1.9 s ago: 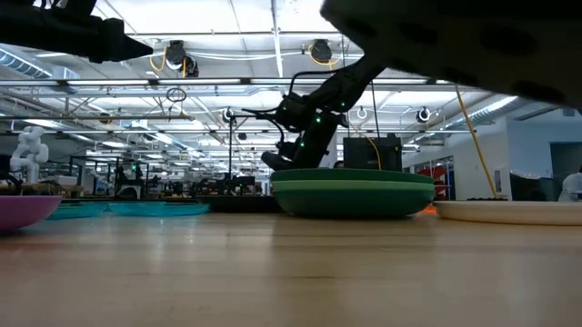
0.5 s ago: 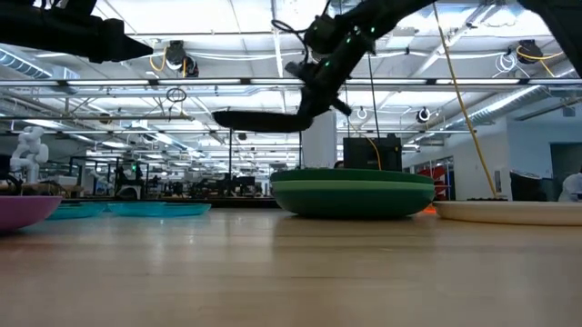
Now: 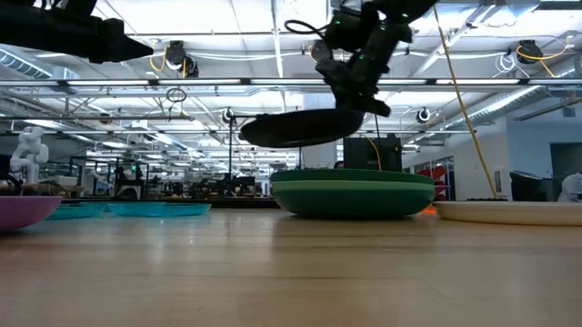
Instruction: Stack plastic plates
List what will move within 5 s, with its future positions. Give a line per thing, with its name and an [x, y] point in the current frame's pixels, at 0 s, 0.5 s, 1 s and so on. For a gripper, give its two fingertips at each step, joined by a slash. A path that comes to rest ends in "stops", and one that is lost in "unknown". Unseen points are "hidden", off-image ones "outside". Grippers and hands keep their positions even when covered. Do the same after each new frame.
black plastic plate: [302, 128] [335, 166] [336, 173] hidden hidden hidden hidden hidden hidden hidden hidden
robot's left gripper: [151, 51]/[154, 51] [151, 51]/[155, 51] [151, 51]/[155, 51] [151, 51]/[155, 51] [154, 40]/[156, 39] [155, 38]/[157, 37] [155, 38]/[157, 37] [155, 39]/[157, 38] [166, 33]/[166, 30] [139, 102]/[137, 97] [66, 157]/[56, 153]
robot's right gripper: [336, 132]/[336, 132] [372, 159]/[372, 159] [375, 162]/[375, 162] [371, 160]/[377, 163] [361, 112]/[367, 117] [346, 158]/[353, 161] [348, 194]/[355, 195] [345, 176]/[351, 177] [338, 145]/[343, 147] stops

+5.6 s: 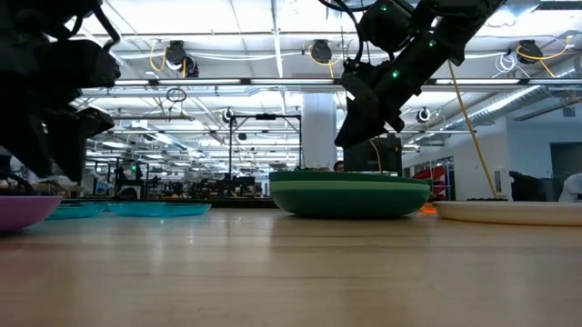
purple plastic plate: [0, 213] [0, 213] [5, 214] [31, 214] [145, 136] [220, 114] [231, 109] [241, 108] [241, 110] [304, 122] [336, 148]
robot's left gripper: [78, 181]/[47, 176] [69, 208]/[28, 206] [69, 209]/[42, 207] [88, 198]/[87, 198] [181, 102]/[181, 102] [209, 84]/[209, 84] [215, 81]/[215, 81] [216, 80]/[217, 80] [221, 77]/[223, 76] [205, 61]/[211, 61] [189, 57]/[192, 54]
robot's right gripper: [338, 144]/[343, 146] [339, 145]/[343, 147] [338, 145]/[343, 147] [339, 146]/[343, 148] [323, 128]/[327, 132] [291, 54]/[295, 60] [283, 52]/[294, 60] [278, 81]/[288, 86] [280, 91]/[281, 92] [324, 109]/[325, 110] [365, 145]/[366, 146]

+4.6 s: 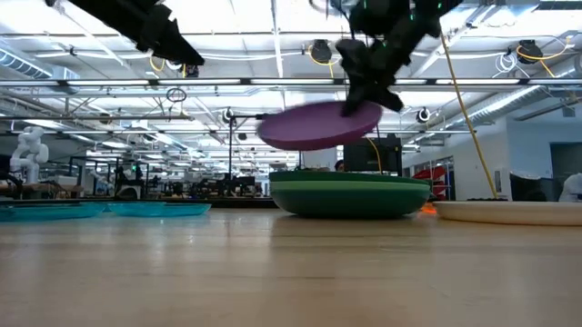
purple plastic plate: [320, 125] [341, 153] hidden hidden hidden hidden hidden hidden hidden hidden hidden
beige plastic plate: [522, 213] [522, 213] [522, 213] [522, 213] [522, 213] [522, 213] [522, 213] [515, 182] [507, 144] [426, 126] [372, 153]
robot's left gripper: [199, 61]/[204, 61] [189, 58]/[192, 55] [185, 66]/[187, 62] [179, 51]/[178, 41] [170, 57]/[167, 50] stops
robot's right gripper: [343, 117]/[344, 118] [366, 151]/[367, 152] [365, 156]/[372, 161] [373, 147]/[382, 154] [432, 119]/[439, 126] [490, 167]/[489, 167] [506, 206]/[503, 200] [516, 220]/[515, 218] [514, 151]/[514, 151] [421, 115]/[421, 115] [371, 145]/[371, 145]

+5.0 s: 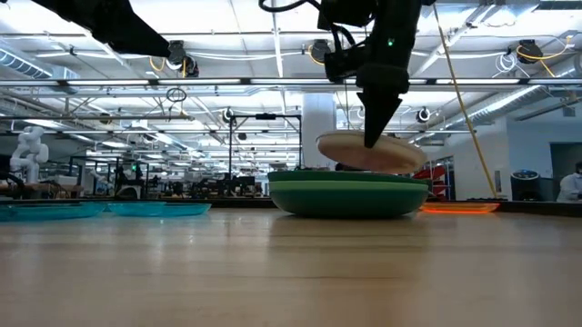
robot's left gripper: [171, 54]/[169, 46] [171, 54]/[169, 46] [171, 53]/[171, 43] [175, 59]/[177, 45] [189, 82]/[193, 73] [189, 82]/[194, 76] stops
robot's right gripper: [371, 145]/[371, 145] [364, 146]/[364, 145] [348, 139]/[348, 138] [301, 110]/[300, 110] [292, 107]/[296, 105] [388, 150]/[391, 149] [427, 185]/[434, 184] [423, 193]/[428, 191] [419, 194]/[422, 193] [422, 203]/[433, 198] [422, 210]/[427, 207]

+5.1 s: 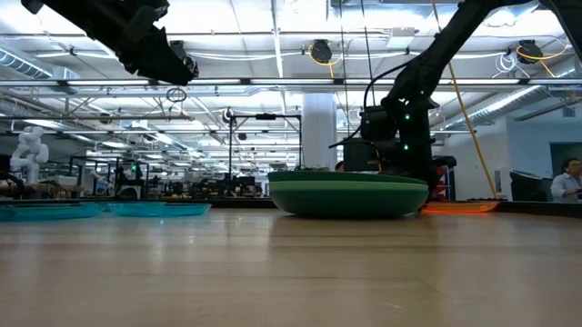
translucent orange plate: [457, 207] [445, 197] [385, 146] [357, 147] hidden hidden hidden hidden hidden hidden hidden
robot's left gripper: [188, 83]/[193, 78] [188, 83]/[193, 78] [188, 83]/[193, 78] [188, 83]/[193, 78] [188, 83]/[193, 78] [183, 91]/[189, 84] [189, 110]/[197, 105] [192, 154]/[189, 155] [187, 195]/[186, 198] [186, 201]/[185, 204] [186, 202]/[185, 203]
robot's right gripper: [423, 210]/[426, 208] [419, 189]/[419, 189] [374, 130]/[374, 130] [357, 123]/[357, 123] [351, 140]/[351, 141] [335, 128]/[334, 129] [309, 103]/[309, 104] [326, 88]/[326, 89] [337, 73]/[337, 75] stops

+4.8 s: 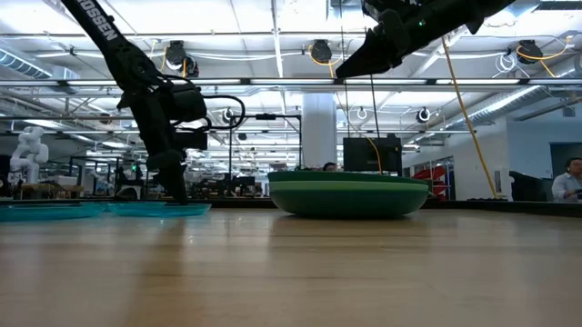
robot's left gripper: [186, 201]/[185, 204] [187, 201]/[187, 202] [198, 192]/[201, 193] [180, 188]/[180, 187] [184, 194]/[184, 194] [191, 201]/[192, 201] [201, 194]/[203, 194] [190, 158]/[192, 160] [185, 179]/[185, 180] [188, 188]/[188, 189] [188, 193]/[189, 194]

